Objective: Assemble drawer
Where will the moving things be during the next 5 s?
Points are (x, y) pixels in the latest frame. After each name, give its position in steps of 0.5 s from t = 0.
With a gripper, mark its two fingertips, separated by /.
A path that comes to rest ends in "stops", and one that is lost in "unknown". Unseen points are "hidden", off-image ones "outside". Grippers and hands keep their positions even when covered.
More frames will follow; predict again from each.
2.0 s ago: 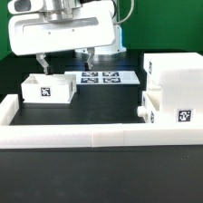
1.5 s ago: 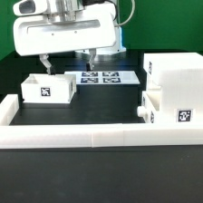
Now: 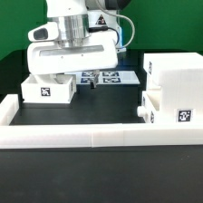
white drawer tray with knob: (49, 88) (50, 88) (53, 87) (62, 79) (73, 74) (81, 75) (95, 76) (106, 79) (115, 84) (117, 88) (119, 91)
gripper: (62, 91)/(90, 89) (70, 90)/(77, 89) (73, 89)/(75, 88) (81, 78)/(83, 78) (90, 71)/(92, 70) (91, 71)/(92, 71) (95, 72)/(96, 71) (95, 76)/(95, 75) (101, 81)/(101, 80) (102, 85)/(102, 84) (105, 88)/(104, 87)

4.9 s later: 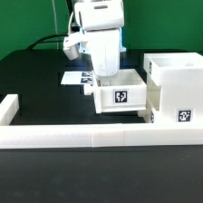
white drawer tray with knob: (119, 90) (122, 91) (126, 91) (127, 91) (126, 92) (126, 92) (127, 91) (127, 90) (130, 91) (132, 91) (130, 91)
gripper: (104, 87)/(103, 86) (107, 89)/(107, 88) (111, 89)/(111, 88) (112, 89)/(112, 89) (112, 90)/(112, 89) (112, 90)/(112, 89) (112, 89)/(112, 88) (112, 88)/(112, 88) (117, 86)/(116, 86) (119, 89)/(119, 88) (114, 89)/(114, 88)

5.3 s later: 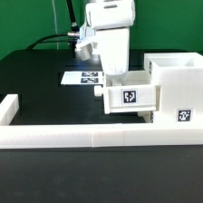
white drawer tray with knob: (129, 91) (131, 91) (132, 91) (132, 90) (134, 91) (136, 91) (138, 91) stops
gripper: (116, 89)/(115, 88) (120, 89)/(120, 88) (118, 89)/(118, 88) (119, 88)/(119, 87) (118, 88)/(118, 87) (121, 89)/(121, 88) (124, 88)/(124, 88) (124, 88)/(124, 88) (124, 84)/(121, 78) (113, 63)/(110, 54) (86, 81)/(83, 69)

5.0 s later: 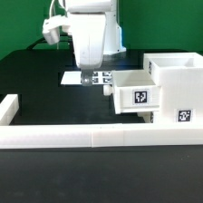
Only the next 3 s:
white drawer tray with knob: (139, 91) (139, 91) (139, 91) (150, 90) (161, 90) (173, 90) (176, 90)
gripper: (86, 81)/(83, 69) (92, 96)/(88, 83) (97, 107)/(96, 91) (114, 104)/(112, 88) (117, 106)/(115, 89) (137, 104)/(131, 88) (146, 105)/(140, 88)

